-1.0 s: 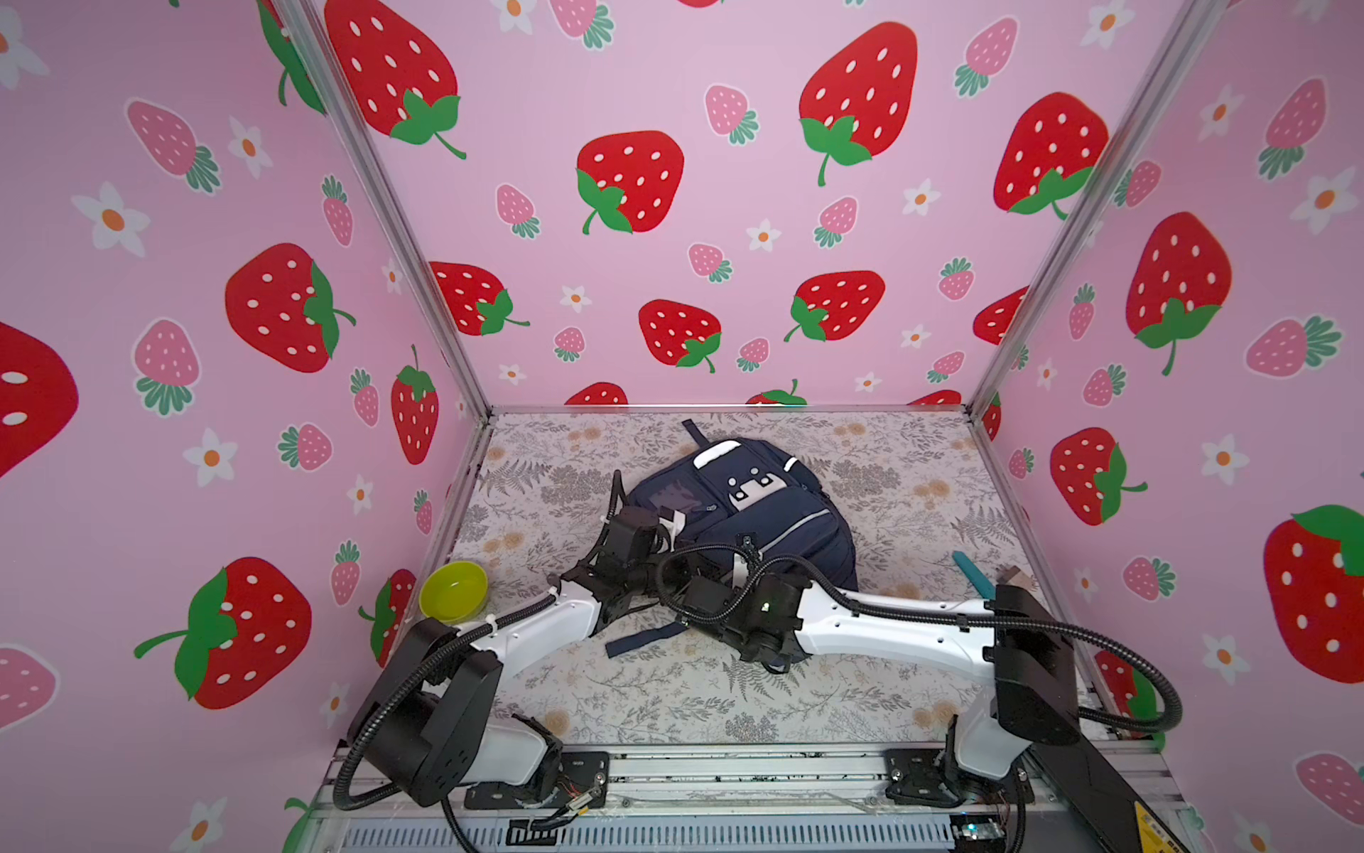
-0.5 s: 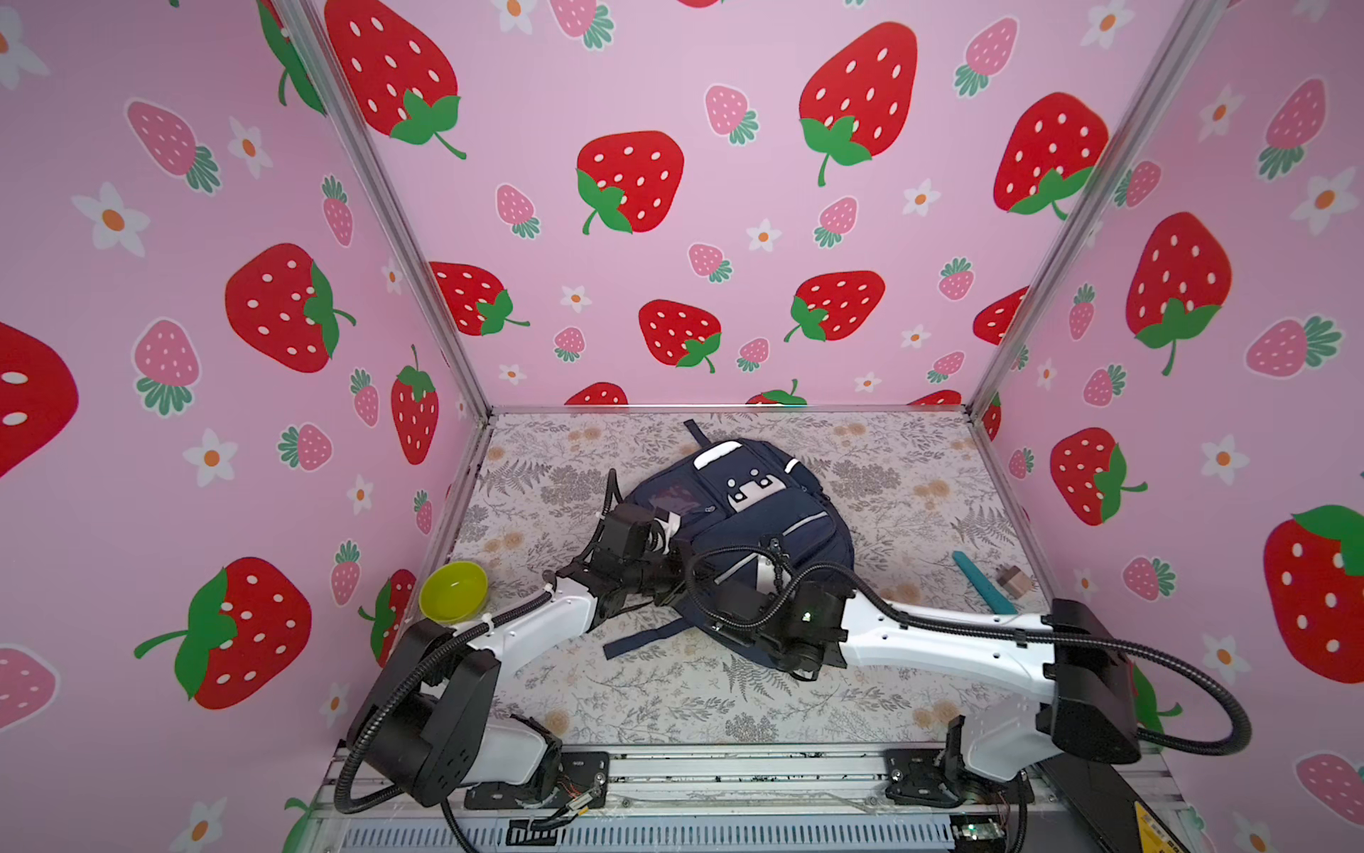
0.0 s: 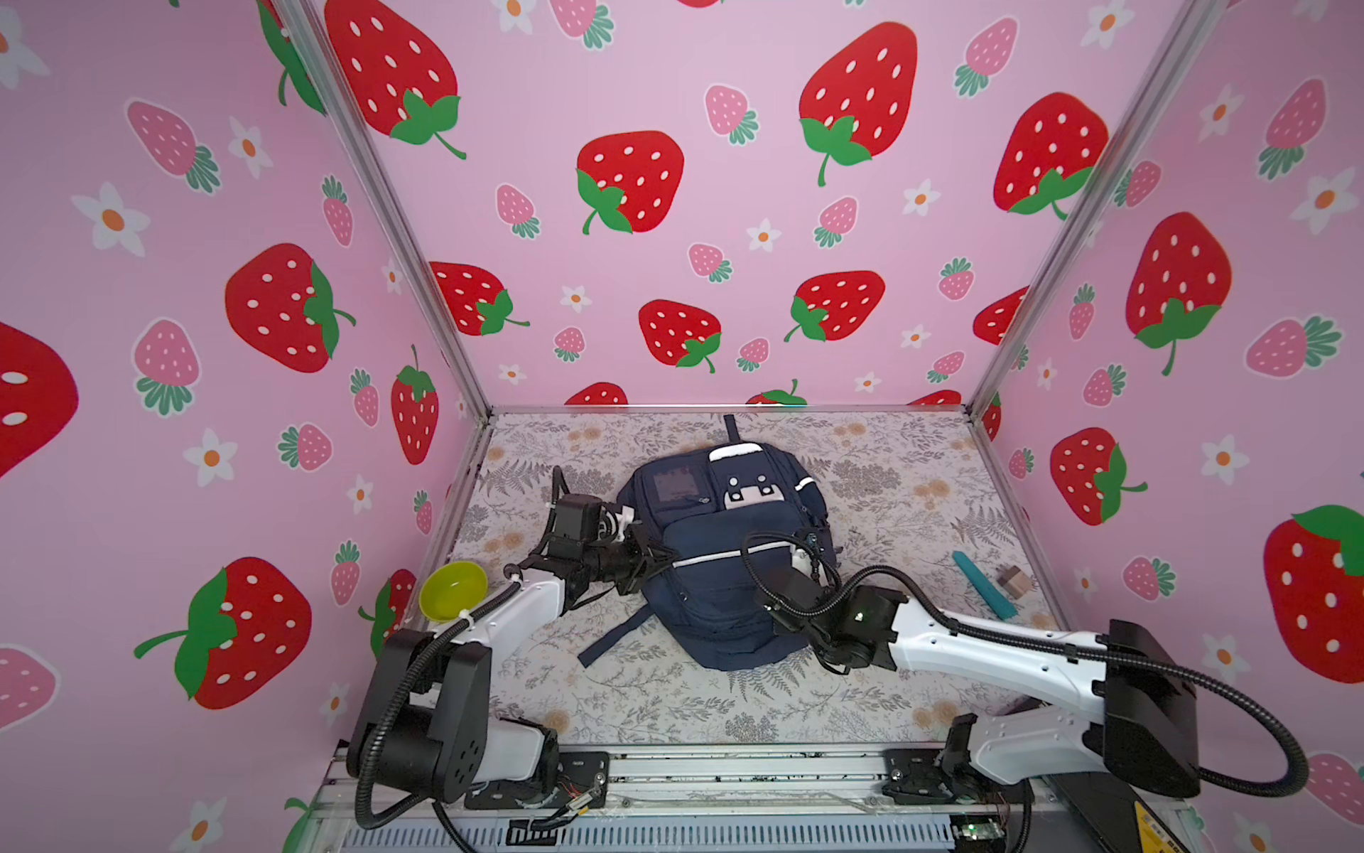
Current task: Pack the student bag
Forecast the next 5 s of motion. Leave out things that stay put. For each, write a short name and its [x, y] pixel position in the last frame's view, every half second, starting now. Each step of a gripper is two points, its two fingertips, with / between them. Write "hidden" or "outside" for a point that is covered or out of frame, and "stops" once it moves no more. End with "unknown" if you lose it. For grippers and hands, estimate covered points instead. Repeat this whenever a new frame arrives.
left gripper: [669, 561]/[667, 567] [667, 565]/[665, 572] [665, 569]/[663, 576] [663, 574]/[661, 580] [664, 572]/[662, 578] [680, 572]/[678, 581] [690, 576]/[688, 584] [699, 574]/[697, 582] [695, 567]/[693, 576] [711, 567]/[709, 576] [725, 567]/[723, 576]
right gripper: [761, 597]/[765, 591] [753, 600]/[757, 594] [745, 603]/[749, 596] [737, 606]/[742, 599] [750, 603]/[754, 597] [751, 603]/[755, 597] [752, 603]/[757, 597] [776, 599]/[780, 593] [784, 567]/[786, 561] [796, 562]/[798, 556] [807, 558]/[809, 551]

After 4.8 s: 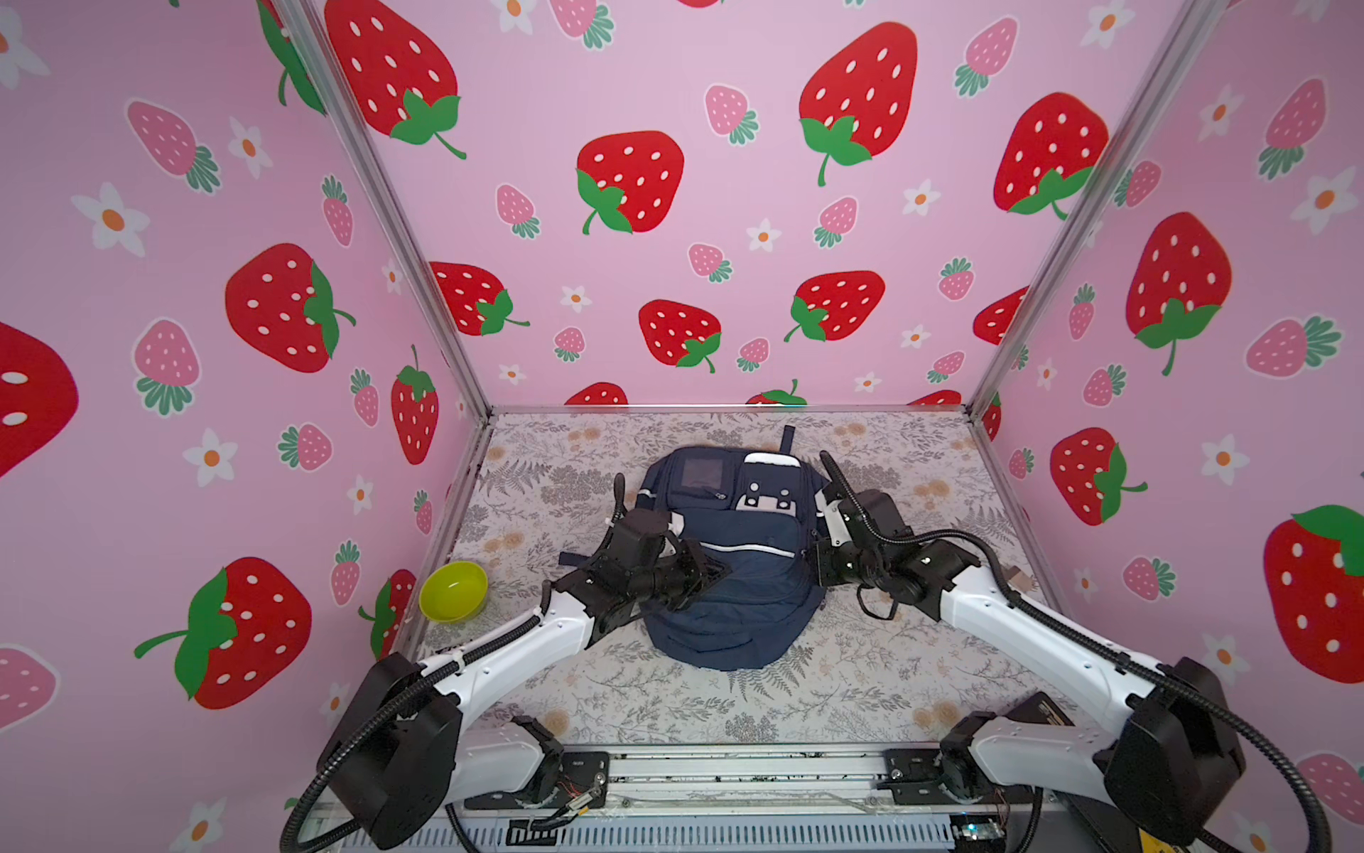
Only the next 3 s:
left gripper: [720, 567]/[718, 576] [733, 567]/[731, 576] [703, 543]/[702, 558] [618, 546]/[618, 567] [607, 531]/[608, 560] [596, 524]/[601, 554] [595, 520]/[603, 554]
right gripper: [804, 559]/[806, 552] [812, 557]/[814, 548] [854, 548]/[862, 529] [927, 563]/[955, 554] [923, 542]/[950, 540] [899, 518]/[931, 524] [899, 516]/[931, 522]

